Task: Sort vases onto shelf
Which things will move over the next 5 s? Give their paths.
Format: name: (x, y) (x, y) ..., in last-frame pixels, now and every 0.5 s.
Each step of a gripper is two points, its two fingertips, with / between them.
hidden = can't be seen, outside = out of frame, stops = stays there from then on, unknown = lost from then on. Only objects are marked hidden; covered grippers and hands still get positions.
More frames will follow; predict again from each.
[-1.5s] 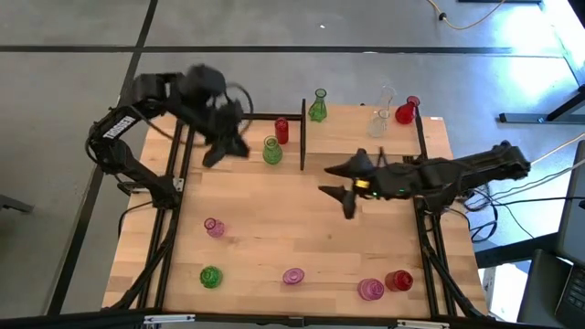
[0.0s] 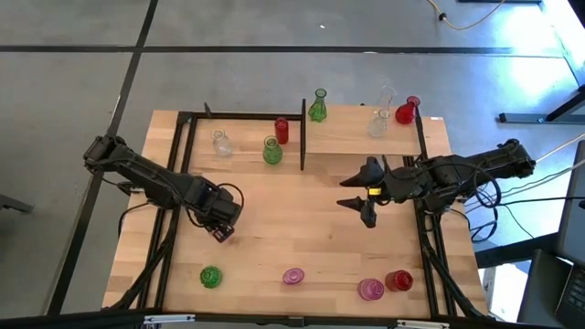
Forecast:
pink bulb vase: (214, 228) (214, 228) (216, 228) (242, 218) (269, 212) (285, 215) (303, 222) (313, 237) stops
robot's left gripper: (213, 224)/(214, 225) (215, 225)/(215, 225) (215, 225)/(218, 229) (232, 220)/(234, 223) (275, 177)/(277, 180) (294, 184)/(295, 187) (300, 181)/(301, 184) (287, 183)/(289, 186) (283, 214)/(285, 217) (295, 212)/(296, 214) (295, 210)/(296, 212)
robot's right gripper: (338, 202)/(341, 186) (337, 199)/(341, 183) (337, 196)/(341, 180) (336, 202)/(338, 185) (324, 207)/(322, 191) (319, 193)/(317, 179) (318, 198)/(317, 184) (339, 225)/(338, 211) (338, 239)/(340, 229) (335, 231)/(339, 229) (326, 235)/(331, 234)

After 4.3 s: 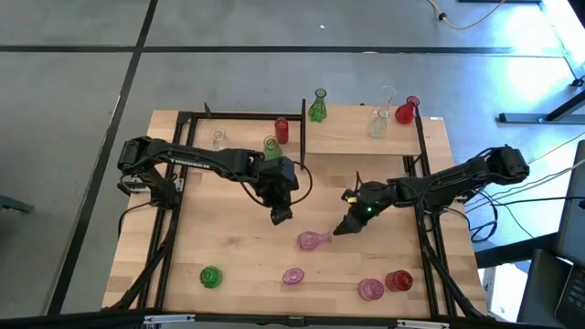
pink bulb vase: (313, 240) (313, 240) (311, 241) (307, 242) (305, 234) (323, 218) (345, 174) (340, 167) (328, 170) (317, 174) (308, 177)
robot's left gripper: (290, 215)/(291, 217) (295, 210)/(296, 213) (295, 209)/(296, 212) (296, 204)/(297, 207) (296, 203)/(297, 206) (296, 203)/(297, 205) (296, 198)/(297, 201) (298, 181)/(300, 184) (314, 174)/(313, 180) (315, 160)/(318, 175) (313, 164)/(316, 178)
robot's right gripper: (333, 234)/(337, 230) (332, 233)/(336, 232) (325, 239)/(330, 239) (322, 243)/(324, 243) (319, 237)/(319, 237) (336, 218)/(336, 218) (369, 168)/(369, 168) (355, 155)/(355, 155) (350, 158)/(350, 158) (332, 169)/(332, 169) (320, 175)/(320, 175)

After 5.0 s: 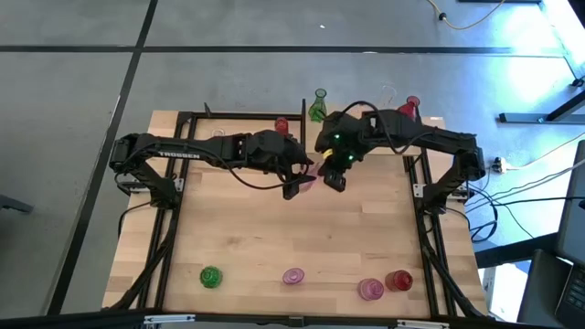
pink bulb vase: (308, 177) (301, 175) (300, 174) (299, 172) (304, 169) (317, 162) (319, 155) (322, 151) (325, 150) (327, 149) (330, 147)
robot's left gripper: (313, 164)/(316, 178) (309, 170)/(312, 183) (311, 173)/(312, 179) (310, 172)/(311, 178) (311, 166)/(313, 172) (329, 146)/(331, 153) (331, 136)/(332, 143) (332, 145)/(331, 152) (331, 150)/(331, 157) (331, 133)/(333, 139) (338, 131)/(341, 137)
robot's right gripper: (320, 175)/(320, 175) (311, 176)/(311, 176) (311, 176)/(311, 176) (312, 176)/(312, 175) (321, 158)/(326, 146) (345, 146)/(351, 133) (337, 160)/(344, 148) (328, 161)/(334, 149) (331, 163)/(337, 151) (345, 164)/(352, 153) (358, 164)/(366, 154)

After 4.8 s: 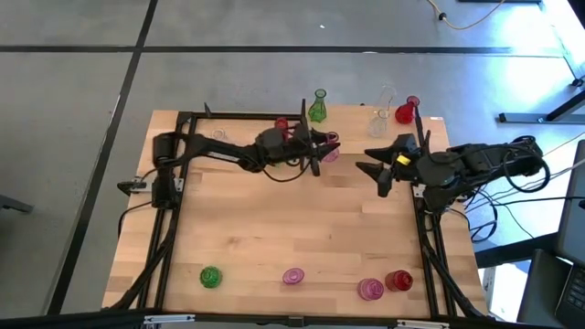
pink bulb vase: (329, 149) (332, 144) (335, 139) stops
robot's left gripper: (337, 136)/(339, 142) (344, 126)/(347, 133) (343, 126)/(346, 131) (343, 127)/(347, 134) (343, 127)/(347, 135) (341, 125)/(347, 134) (341, 121)/(347, 131) (342, 119)/(347, 129) (339, 110)/(344, 121) (309, 98)/(314, 108) (266, 131)/(266, 131)
robot's right gripper: (357, 163)/(365, 153) (359, 166)/(366, 156) (359, 167)/(367, 156) (359, 168)/(367, 157) (360, 167)/(367, 157) (360, 167)/(368, 156) (360, 167)/(368, 156) (360, 167)/(368, 156) (357, 171)/(366, 160) (339, 175)/(347, 167) (326, 159)/(328, 158)

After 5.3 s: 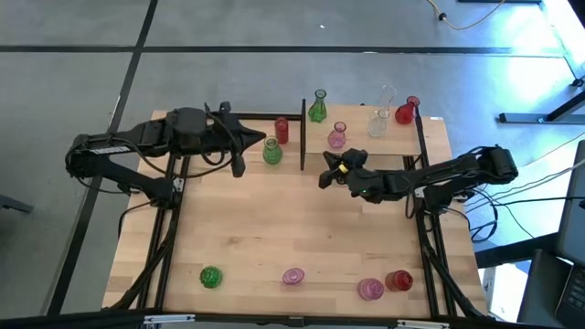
pink bulb vase: (337, 136) (337, 136) (338, 131) (338, 129) (338, 126) (339, 125) (340, 122) (342, 118) (343, 116) stops
robot's right gripper: (325, 153)/(325, 153) (333, 151)/(333, 151) (336, 144)/(336, 144) (338, 141)/(338, 141) (338, 138)/(338, 138) (333, 136)/(333, 136) (336, 131)/(336, 131) (338, 127)/(338, 127) (341, 124)/(341, 124) stops

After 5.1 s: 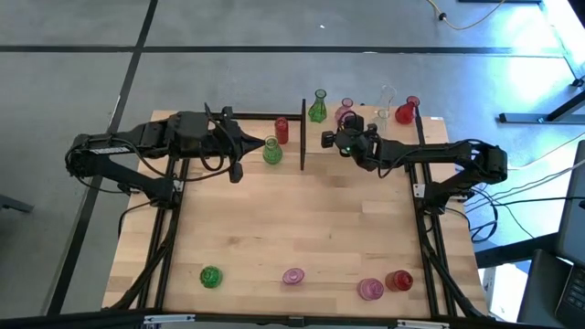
robot's left gripper: (266, 143)/(266, 143) (265, 143)/(265, 143) (265, 143)/(265, 143) (266, 144)/(266, 144) (266, 153)/(266, 153) (273, 172)/(273, 172) stops
robot's right gripper: (339, 121)/(339, 121) (341, 120)/(341, 120) (343, 118)/(343, 118) (336, 125)/(336, 125) (343, 154)/(343, 154) (366, 170)/(369, 166) (367, 182)/(369, 177) (406, 238)/(405, 233) (420, 273)/(418, 261) (411, 281)/(411, 268) (413, 290)/(415, 277)

